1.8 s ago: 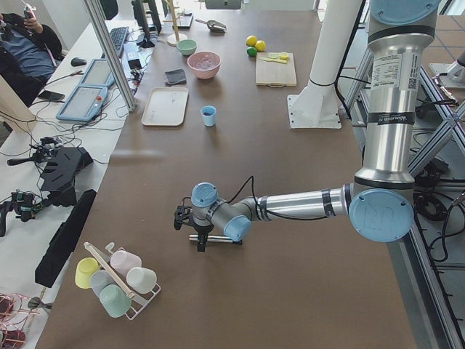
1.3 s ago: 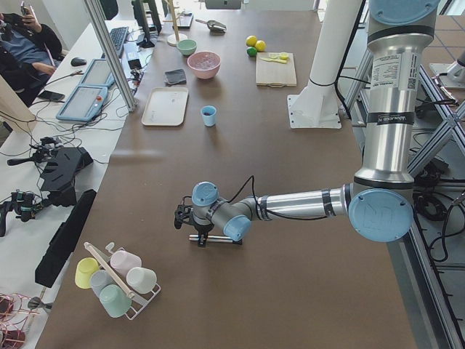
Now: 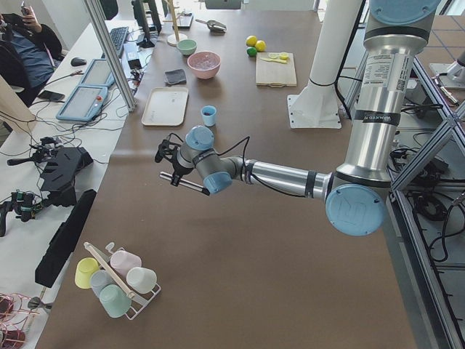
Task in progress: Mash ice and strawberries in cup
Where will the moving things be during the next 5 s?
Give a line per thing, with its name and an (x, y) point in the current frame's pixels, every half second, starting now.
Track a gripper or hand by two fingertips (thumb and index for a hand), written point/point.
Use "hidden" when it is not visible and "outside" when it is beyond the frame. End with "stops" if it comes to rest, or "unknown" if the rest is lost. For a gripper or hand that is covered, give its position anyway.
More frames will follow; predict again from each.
steel muddler with black tip: (185, 183) (187, 146) (190, 110) (192, 90) (194, 91) (196, 91) (197, 92) (197, 92) (196, 92) (195, 91) (192, 90)
hand on the left: (26, 16)/(23, 17) (28, 15)/(25, 14) (30, 14)/(27, 11) (30, 13)/(28, 9) stops
robot's left gripper: (175, 185)/(178, 180) (153, 136)/(156, 131) (173, 95)/(175, 90) (186, 86)/(188, 82) (187, 83)/(189, 80) (188, 87)/(190, 83) (194, 91)/(196, 87) (195, 96)/(197, 92) (191, 87)/(193, 83) (190, 89)/(192, 86) (195, 95)/(197, 92)

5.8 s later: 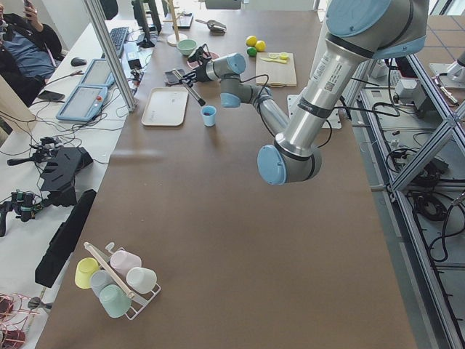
steel muddler with black tip: (189, 87) (193, 108) (198, 148) (203, 190) (207, 220) (210, 226) (213, 232) stops
robot's left gripper: (181, 83)/(184, 80) (181, 105)/(183, 100) (194, 149)/(196, 144) (191, 194)/(193, 189) (196, 225)/(198, 220) (200, 234)/(202, 228) (201, 235)/(202, 226) (199, 232)/(204, 212) (183, 219)/(187, 198) (173, 234)/(176, 209) (181, 240)/(181, 214)

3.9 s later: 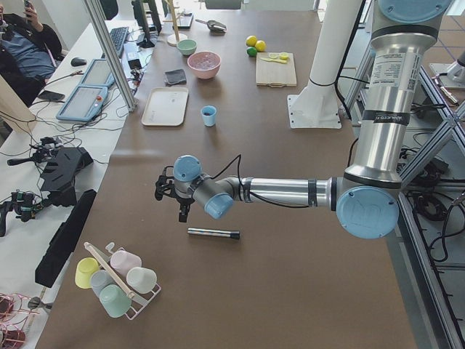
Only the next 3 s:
robot's left gripper: (185, 219)/(189, 198) (173, 231)/(176, 208) (181, 240)/(181, 214) (179, 245)/(182, 218) (182, 249)/(188, 222) (184, 255)/(190, 228) (188, 263)/(192, 235)

